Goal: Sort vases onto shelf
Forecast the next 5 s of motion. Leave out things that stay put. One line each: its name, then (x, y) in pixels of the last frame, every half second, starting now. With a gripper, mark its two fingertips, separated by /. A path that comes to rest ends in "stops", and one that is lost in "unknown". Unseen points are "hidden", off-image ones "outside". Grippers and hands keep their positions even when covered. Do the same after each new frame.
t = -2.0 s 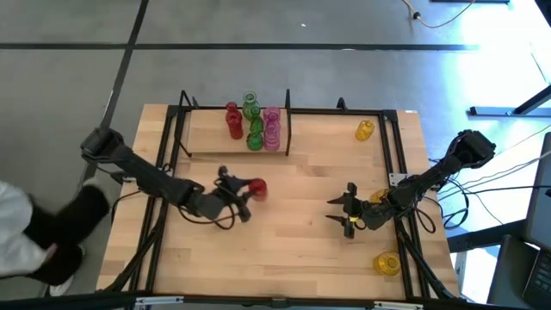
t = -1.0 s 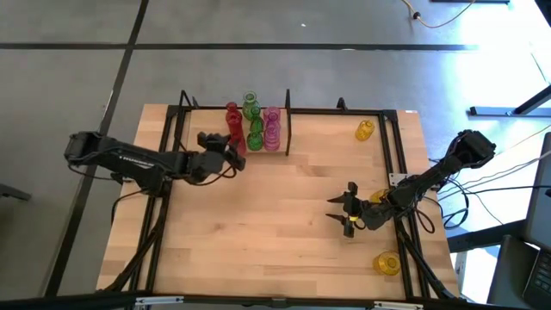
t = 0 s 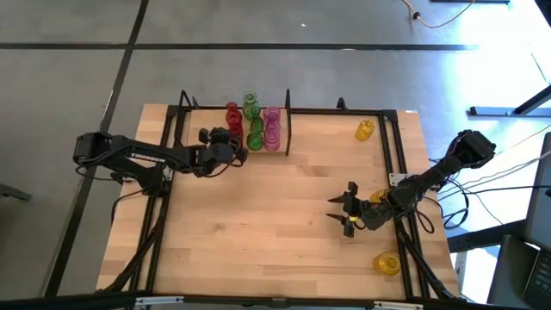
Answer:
robot's left gripper: (233, 130)/(239, 132) (234, 128)/(240, 131) (234, 129)/(241, 132) (234, 127)/(243, 133) (232, 128)/(240, 135) (230, 133)/(238, 142) (243, 151)/(249, 161) (249, 164)/(253, 175) stops
robot's right gripper: (326, 214)/(328, 202) (326, 214)/(328, 202) (326, 214)/(328, 202) (326, 214)/(328, 202) (326, 213)/(328, 201) (326, 212)/(328, 201) (323, 214)/(324, 202) (345, 214)/(347, 201) (381, 203)/(389, 194) (383, 201)/(391, 193) (379, 199)/(386, 193)

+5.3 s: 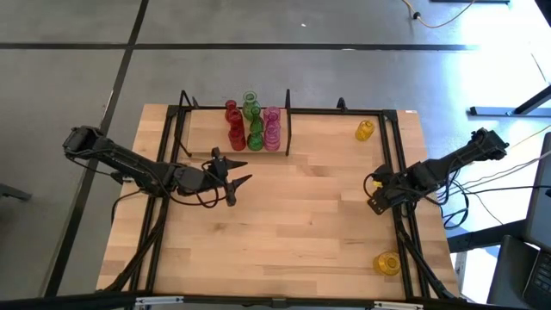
yellow glass vase: (379, 199) (378, 199) (369, 199) (350, 202) (324, 207) (299, 212) (288, 215) stops
robot's left gripper: (248, 164)/(252, 175) (248, 164)/(252, 175) (248, 164)/(252, 175) (248, 164)/(252, 175) (248, 164)/(252, 175) (248, 164)/(252, 175) (248, 164)/(252, 175) (249, 164)/(252, 176) (257, 175)/(259, 187) (266, 180)/(268, 192) (267, 178)/(268, 200)
robot's right gripper: (377, 197)/(383, 192) (379, 195)/(381, 194) (378, 194)/(378, 194) (357, 199)/(357, 199) (331, 204)/(331, 204) (302, 212)/(302, 212) (292, 214)/(292, 212) (290, 220)/(289, 211) (317, 223)/(317, 213) (325, 220)/(325, 211) (324, 220)/(324, 211)

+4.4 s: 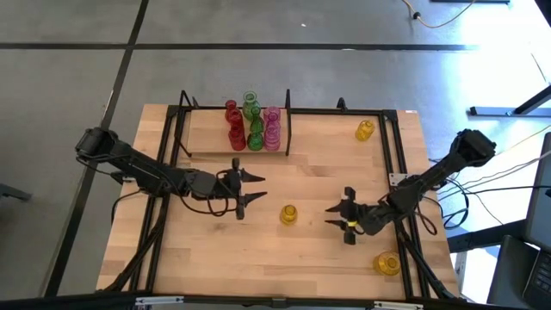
yellow glass vase: (288, 215) (288, 215) (288, 215) (288, 215) (288, 215) (288, 215) (288, 215) (287, 216) (278, 229) (266, 247) (263, 250)
robot's left gripper: (266, 180)/(268, 192) (266, 176)/(269, 195) (272, 186)/(273, 207) (289, 202)/(291, 224) (291, 200)/(295, 219) (291, 200)/(295, 220) (293, 203)/(296, 219) (293, 206)/(296, 218) (285, 205)/(287, 217) (269, 196)/(271, 208) (266, 213)/(269, 226)

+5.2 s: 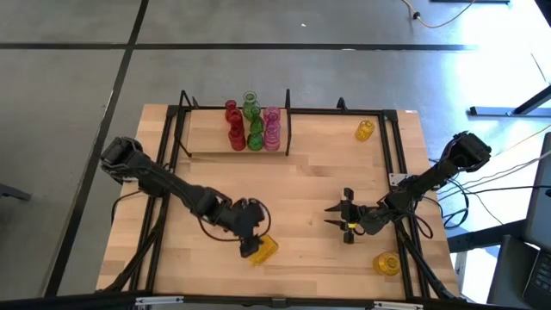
yellow glass vase: (263, 250) (263, 250) (264, 249) (267, 247) (270, 245) (272, 242) (273, 241) (273, 240) (274, 240) (274, 239) (277, 234)
robot's left gripper: (260, 226)/(264, 242) (246, 253)/(252, 268) (252, 255)/(260, 269) (255, 253)/(260, 263) (257, 251)/(261, 259) (259, 246)/(262, 255) (260, 243)/(263, 252) (261, 242)/(263, 251) (262, 242)/(264, 252) (262, 242)/(264, 252) (250, 236)/(253, 250)
robot's right gripper: (324, 220)/(325, 211) (324, 220)/(325, 211) (324, 220)/(325, 211) (324, 219)/(325, 211) (324, 220)/(324, 211) (320, 225)/(320, 216) (295, 241)/(294, 216) (279, 251)/(275, 228) (277, 251)/(274, 229) (277, 247)/(275, 230) (280, 241)/(279, 224)

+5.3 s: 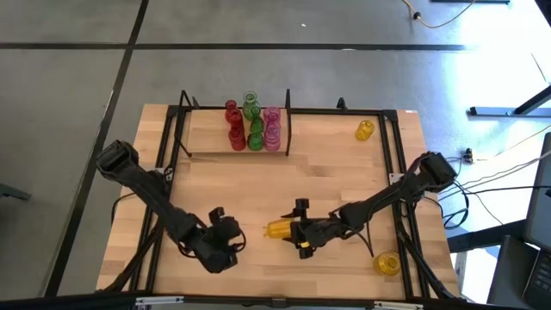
yellow glass vase: (282, 228) (284, 216) (280, 216) (277, 219) stops
robot's left gripper: (240, 231)/(244, 244) (251, 224)/(254, 236) (265, 217)/(267, 231) (266, 215)/(267, 231) (267, 212)/(269, 228) (267, 213)/(270, 227) (266, 213)/(269, 227) (268, 212)/(271, 226) (267, 213)/(270, 226) (267, 211)/(270, 223) (272, 212)/(274, 226)
robot's right gripper: (283, 235)/(282, 219) (290, 219)/(293, 202) (279, 226)/(281, 206) (278, 228)/(279, 208) (276, 228)/(277, 209) (272, 228)/(273, 212) (271, 230)/(271, 214) (270, 230)/(271, 214) (270, 228)/(271, 212) (270, 230)/(273, 209) (271, 228)/(274, 206)

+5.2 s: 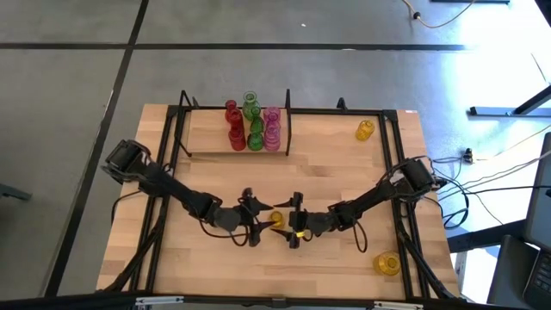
yellow glass vase: (276, 220) (276, 220) (277, 219) (262, 219) (246, 201) (229, 172) (217, 149) (215, 133) (212, 118) (213, 110) (214, 107)
robot's left gripper: (274, 209)/(277, 222) (279, 210)/(281, 223) (280, 209)/(282, 218) (269, 213)/(271, 221) (244, 202)/(246, 210) (221, 165)/(227, 172) (214, 131)/(221, 136) (202, 114)/(210, 118) (204, 100)/(212, 103) (208, 95)/(216, 97) (212, 97)/(219, 99)
robot's right gripper: (271, 228)/(274, 206) (272, 228)/(274, 206) (272, 228)/(274, 206) (282, 237)/(283, 214) (300, 236)/(301, 214) (307, 232)/(308, 211) (307, 232)/(308, 211) (308, 234)/(308, 213) (307, 232)/(309, 211) (302, 228)/(304, 207) (301, 226)/(303, 206)

